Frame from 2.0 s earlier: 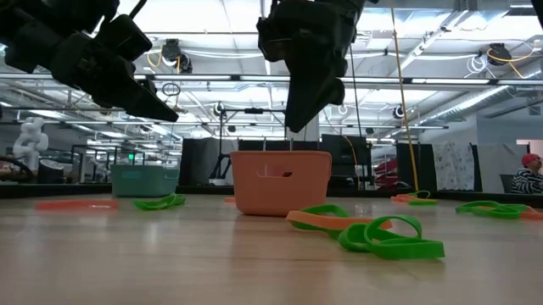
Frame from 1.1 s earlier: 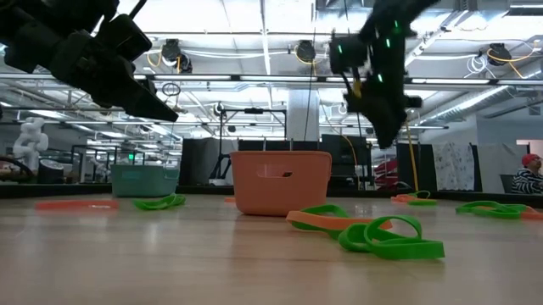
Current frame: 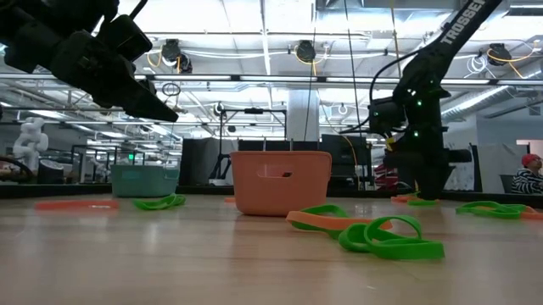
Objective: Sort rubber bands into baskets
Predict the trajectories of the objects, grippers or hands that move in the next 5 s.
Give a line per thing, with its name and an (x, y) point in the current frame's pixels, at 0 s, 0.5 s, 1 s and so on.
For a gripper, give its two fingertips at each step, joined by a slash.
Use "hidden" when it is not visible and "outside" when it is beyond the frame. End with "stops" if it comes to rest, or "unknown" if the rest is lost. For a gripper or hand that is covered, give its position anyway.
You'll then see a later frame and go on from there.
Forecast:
orange rubber band: (409, 198) (405, 191) (353, 133) (326, 147) (300, 162) (273, 176) stops
orange rubber band: (339, 221) (339, 221) (339, 221) (339, 221) (339, 221) (339, 221) (339, 221) (339, 221) (339, 221) (339, 221) (339, 206)
green rubber band: (322, 220) (322, 220) (322, 220) (322, 220) (322, 220) (322, 220) (322, 220) (322, 220) (322, 220) (322, 220) (334, 215)
robot's left gripper: (177, 118)/(167, 111) (177, 118)/(167, 111) (177, 117)/(168, 110) (178, 116)/(168, 109) (178, 116)/(169, 108) (178, 116)/(168, 109) (170, 93)/(149, 79) (178, 44)/(144, 16) (180, 111)/(144, 93) (178, 115)/(142, 100) (181, 108)/(144, 90)
robot's right gripper: (432, 204)/(436, 203) (417, 190)/(417, 190) (360, 128)/(360, 128) (308, 102)/(308, 102) (281, 120)/(283, 123) (315, 93)/(318, 104) (360, 56)/(358, 75) (394, 79)/(374, 100) (375, 167)/(360, 172) (393, 213)/(374, 213) (370, 221)/(368, 220)

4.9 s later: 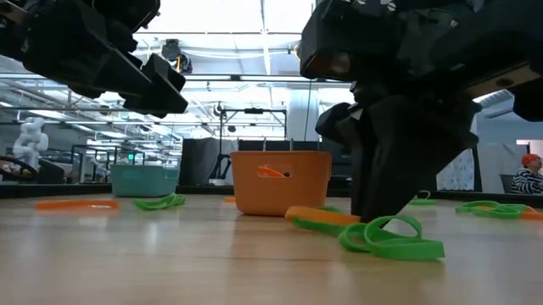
orange rubber band: (335, 218) (355, 159) (261, 69) hidden hidden hidden hidden hidden hidden hidden hidden
green rubber band: (324, 222) (373, 188) (306, 219) stops
orange rubber band: (514, 213) (514, 213) (514, 213) (514, 213) (514, 213) (514, 213) (514, 213) (514, 213) (514, 213) (519, 196) (526, 169)
robot's left gripper: (182, 107)/(144, 89) (181, 108)/(143, 90) (181, 109)/(143, 91) (178, 113)/(140, 96) (154, 111)/(121, 98) (150, 97)/(119, 81) stops
robot's right gripper: (369, 222)/(361, 221) (355, 123)/(355, 123) (281, 58)/(281, 58) (290, 108)/(290, 108) (338, 121)/(336, 122) (465, 102)/(463, 103) (524, 164)/(530, 166) (533, 193)/(539, 194) (533, 203)/(538, 203) outside outside

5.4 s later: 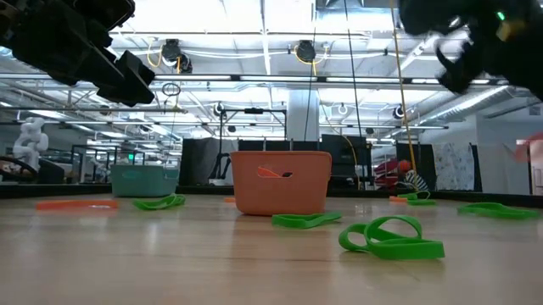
orange rubber band: (532, 147) (352, 63) (283, 142) hidden hidden hidden hidden hidden hidden hidden hidden
orange rubber band: (77, 204) (77, 204) (77, 204) (77, 204) (77, 204) (77, 204) (114, 146) (151, 88) (158, 70) (162, 68) (180, 77)
robot's left gripper: (150, 98)/(119, 82) (164, 117)/(149, 109) (119, 148)/(110, 143) (100, 168)/(88, 166) (92, 193)/(78, 197) (91, 208)/(88, 210) (118, 172)/(118, 172) (160, 70)/(160, 69) (166, 48)/(166, 47) (168, 37)/(168, 37) (172, 44)/(161, 30)
robot's right gripper: outside (371, 67)/(371, 67) (305, 133)/(305, 133) (292, 133)/(296, 134) (280, 125)/(286, 127) (273, 119)/(279, 122) (244, 92)/(250, 99) (208, 33)/(214, 44) (181, 27)/(190, 46) (182, 30)/(186, 42) (185, 38)/(185, 38)

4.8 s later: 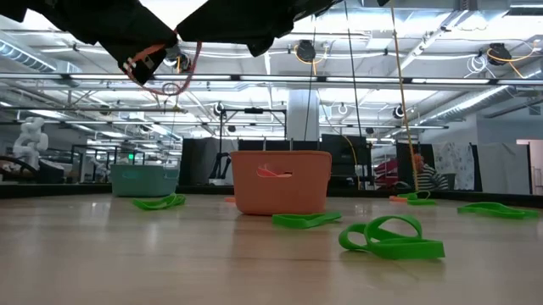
orange rubber band: (165, 66) (203, 94) (242, 123) (280, 151) hidden hidden hidden hidden hidden hidden hidden
robot's left gripper: (174, 41)/(172, 39) (154, 87)/(126, 60) (26, 105)/outside outside outside outside outside outside outside outside outside
robot's right gripper: (183, 34)/(183, 35) (233, 61)/(233, 61) (279, 125)/(279, 125) (288, 135)/(288, 135) (285, 131)/(288, 131) (262, 110)/(265, 114) (259, 107)/(262, 111) (259, 107)/(262, 112) (259, 107)/(262, 112) (252, 100)/(256, 106) (197, 10)/(199, 24)

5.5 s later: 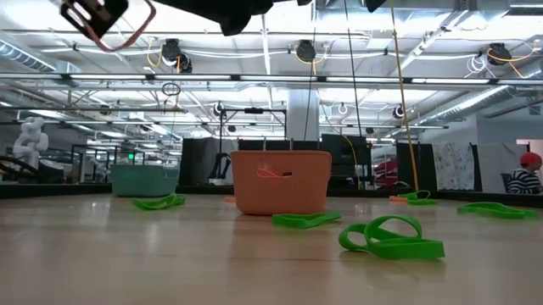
orange rubber band: (110, 18) (133, 21) (196, 62) (260, 120) (284, 150) hidden hidden hidden hidden hidden hidden
orange rubber band: (244, 200) (244, 200) (244, 200) (244, 200) (244, 200) (244, 200) (244, 200) (244, 200) hidden hidden (241, 140)
robot's left gripper: outside outside (125, 28)/(107, 10) (145, 105)/(136, 103) (156, 85)/(157, 79) (152, 85)/(145, 79) (151, 87)/(144, 81) (157, 83)/(150, 77) (153, 90)/(146, 86) stops
robot's right gripper: outside outside/(149, 10) (182, 39)/(182, 39) (275, 134)/(275, 134) (280, 143)/(281, 143) (280, 146)/(285, 147) (254, 119)/(264, 128) (224, 167)/(233, 171) (228, 208)/(237, 206) (239, 210)/(240, 209) (230, 143)/(230, 143)

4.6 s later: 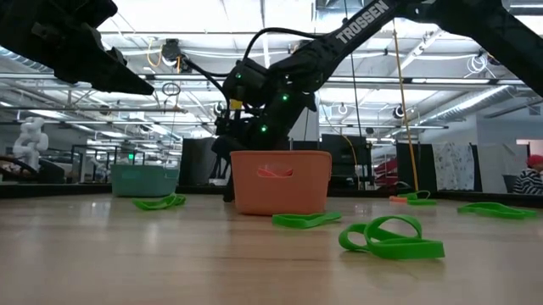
orange rubber band: (273, 176) (272, 175) (272, 175) (272, 175) (272, 175) (273, 175) (273, 175) (277, 176) (288, 176) stops
orange rubber band: hidden (241, 140) (265, 105) (286, 143) hidden hidden hidden hidden hidden hidden hidden
orange plastic basket: (281, 183) (289, 182) (289, 182) (289, 182) (289, 182) (287, 182) (284, 182) (285, 182) (293, 183) stops
robot's left gripper: (153, 90)/(146, 86) (153, 90)/(145, 86) (151, 93)/(142, 87) (174, 123)/(166, 118) (184, 141)/(176, 138) (195, 123)/(191, 116) (200, 144)/(200, 138) (234, 184)/(237, 182) (221, 183)/(221, 182) (173, 128)/(171, 128) (168, 123)/(167, 125)
robot's right gripper: (238, 207)/(239, 207) (227, 124)/(227, 124) (243, 94)/(243, 94) (270, 135)/(270, 135) (286, 147)/(291, 147) (339, 141)/(342, 140) (373, 195)/(373, 194) (341, 194)/(341, 194) (359, 178)/(359, 178) (389, 177)/(389, 177) (394, 191)/(401, 188)

